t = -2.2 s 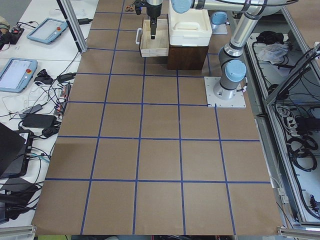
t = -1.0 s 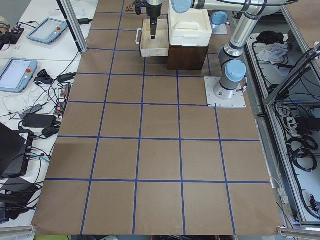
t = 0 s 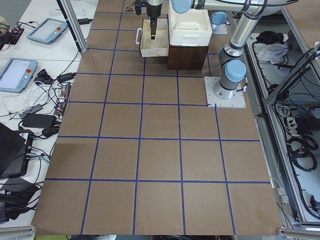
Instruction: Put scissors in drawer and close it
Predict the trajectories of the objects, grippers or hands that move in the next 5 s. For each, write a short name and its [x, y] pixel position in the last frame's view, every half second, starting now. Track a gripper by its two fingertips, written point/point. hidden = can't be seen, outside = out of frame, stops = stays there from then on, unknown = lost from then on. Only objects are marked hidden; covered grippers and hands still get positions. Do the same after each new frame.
robot's right gripper: outside outside outside outside outside outside outside outside [135, 1]/outside [135, 4]/[127, 2] [136, 5]/[128, 3]

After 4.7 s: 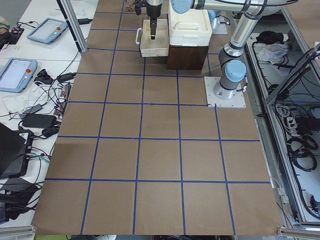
orange-handled scissors: [130, 7] [130, 6] [131, 6] [131, 4] [132, 3] [132, 2] hidden hidden hidden [149, 24] [150, 28]
robot's right gripper: [135, 4]/[127, 2] [136, 5]/[128, 3] [137, 6]/[129, 4] [137, 6]/[131, 5] [135, 5]/[132, 5] [135, 0]/[131, 0] outside outside [146, 10]/[142, 9] [153, 21]/[149, 21] [156, 27]/[151, 27]

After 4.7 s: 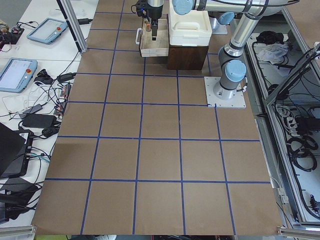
orange-handled scissors: [149, 24] [151, 30] [154, 35] [154, 37] [154, 39] stops
robot's left gripper: [154, 41]/[154, 31] [154, 41]/[154, 31] [154, 41]/[154, 30] [154, 41]/[154, 30] [154, 40]/[154, 30] [154, 40]/[154, 30] [154, 40]/[154, 30] [154, 40]/[154, 30] [153, 40]/[153, 30] [142, 39]/[142, 29] [129, 41]/[129, 31]
robot's right gripper: [154, 24]/[150, 24] [156, 29]/[152, 29] [157, 33]/[153, 33] [158, 33]/[151, 33] [150, 19]/[139, 16] [142, 5]/outside outside outside outside stops

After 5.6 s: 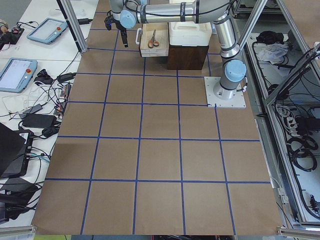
wooden drawer with white handle: [154, 38] [154, 38] [154, 38] [154, 38] [154, 38] [157, 38] [161, 38] [166, 38] [170, 38] [175, 38] [178, 38]
robot's left gripper: [127, 47]/[126, 38] [130, 46]/[128, 37] [132, 48]/[131, 40] [134, 49]/[132, 40] [137, 49]/[135, 41] [139, 48]/[137, 40] [143, 48]/[141, 40] [149, 48]/[147, 40] [153, 46]/[151, 38] [157, 45]/[154, 38] [161, 46]/[159, 38]

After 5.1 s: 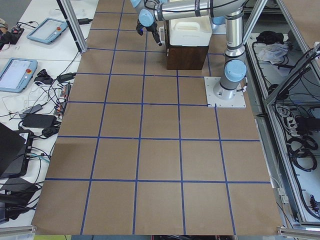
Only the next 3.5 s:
robot's left gripper: [161, 46]/[159, 38] [163, 46]/[161, 38] [164, 45]/[162, 38] [164, 45]/[162, 38] [158, 42]/[155, 35] [150, 40]/[149, 31] [152, 33]/[151, 23] [150, 32]/[149, 22]

